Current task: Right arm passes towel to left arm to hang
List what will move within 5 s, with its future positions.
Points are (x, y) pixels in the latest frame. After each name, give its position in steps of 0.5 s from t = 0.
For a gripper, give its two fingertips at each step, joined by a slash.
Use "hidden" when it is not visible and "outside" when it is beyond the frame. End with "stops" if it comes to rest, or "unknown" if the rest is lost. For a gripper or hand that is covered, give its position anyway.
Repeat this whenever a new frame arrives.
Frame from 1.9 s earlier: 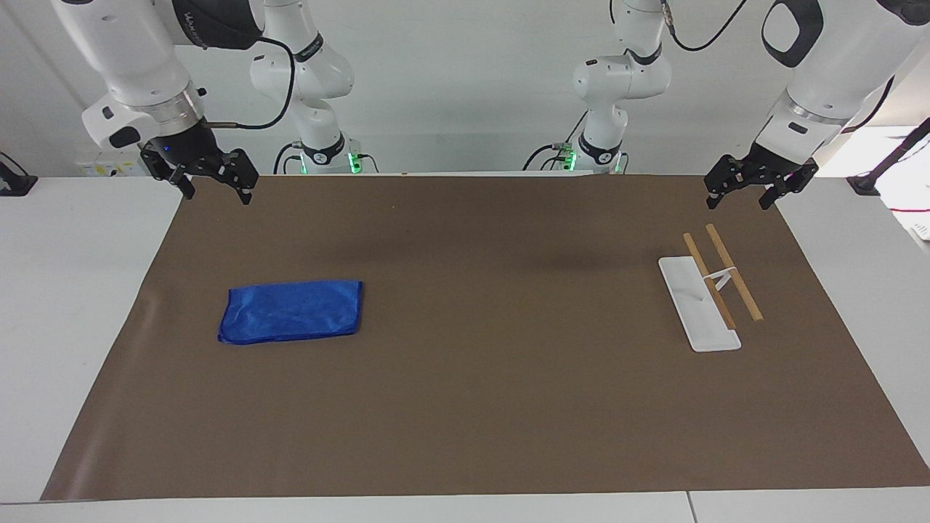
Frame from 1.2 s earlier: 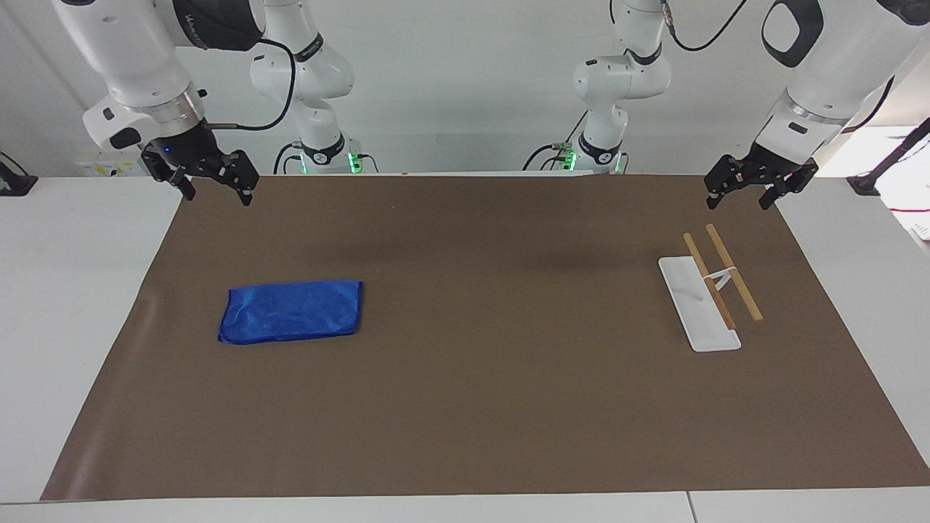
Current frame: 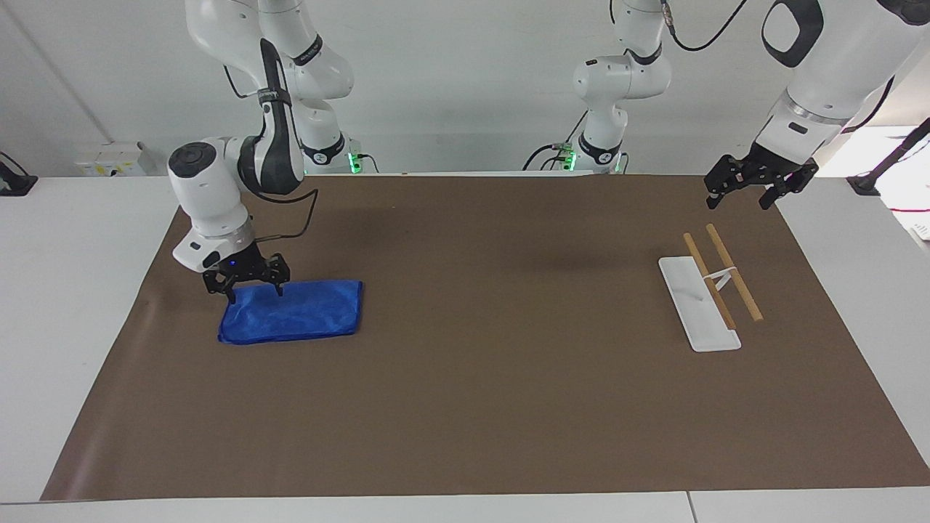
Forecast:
blue towel: (291, 311) (291, 311) (292, 310) (319, 306) (386, 299) (459, 288) (506, 271) (540, 260) (548, 261) stops
robot's left gripper: (714, 205)/(763, 204) (714, 205)/(763, 204) (714, 205)/(763, 204) (714, 205)/(763, 204) (714, 205)/(763, 204) (713, 204)/(762, 204) (705, 201)/(752, 200) (666, 230)/(696, 219) (614, 255)/(623, 228) (602, 276)/(594, 244) (576, 282)/(565, 253)
robot's right gripper: (235, 300)/(279, 293) (255, 316)/(289, 310) (274, 316)/(277, 315) (299, 298)/(302, 298) (369, 273)/(372, 273) (451, 274)/(452, 275) (511, 255)/(512, 256) (531, 248)/(532, 249) (547, 249)/(548, 251) stops

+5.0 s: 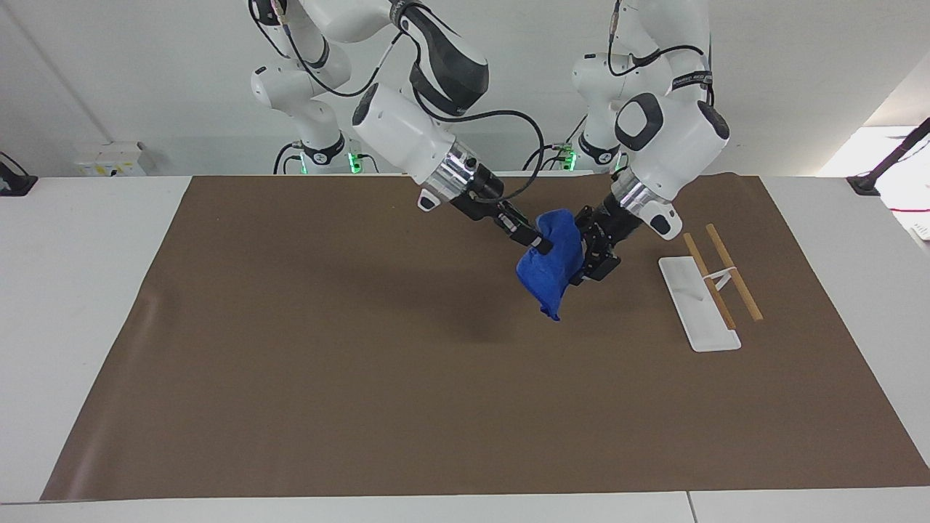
blue towel: (551, 263) (558, 263) (563, 268) (650, 311) (669, 297) (713, 285) (734, 279) (737, 278) (729, 281) (715, 289) (715, 289)
robot's left gripper: (575, 282)/(565, 254) (585, 285)/(584, 284) (604, 288)/(604, 288) (651, 294)/(651, 293) (703, 279)/(703, 278) (768, 263)/(768, 262) (806, 254)/(806, 254) (801, 256)/(801, 256) (796, 262)/(795, 256) (833, 273)/(826, 246) (781, 284)/(794, 259)
robot's right gripper: (547, 249)/(548, 251) (547, 249)/(548, 251) (539, 256)/(540, 257) (441, 296)/(465, 304) (314, 307)/(352, 313) (234, 260)/(282, 264) (179, 187)/(234, 191) (188, 199)/(242, 203) (192, 195)/(245, 199) stops

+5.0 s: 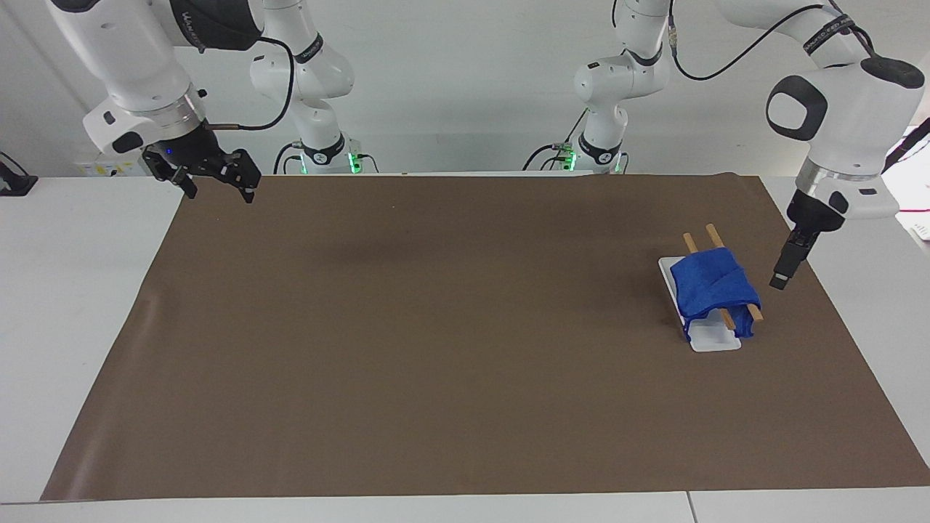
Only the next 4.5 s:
robot's left gripper: (778, 284)/(793, 260) (735, 255)/(774, 242) (717, 216)/(765, 212) (707, 210)/(755, 210) (702, 206)/(750, 207) (691, 202)/(739, 205) (695, 197)/(744, 200) (700, 198)/(749, 200) stops

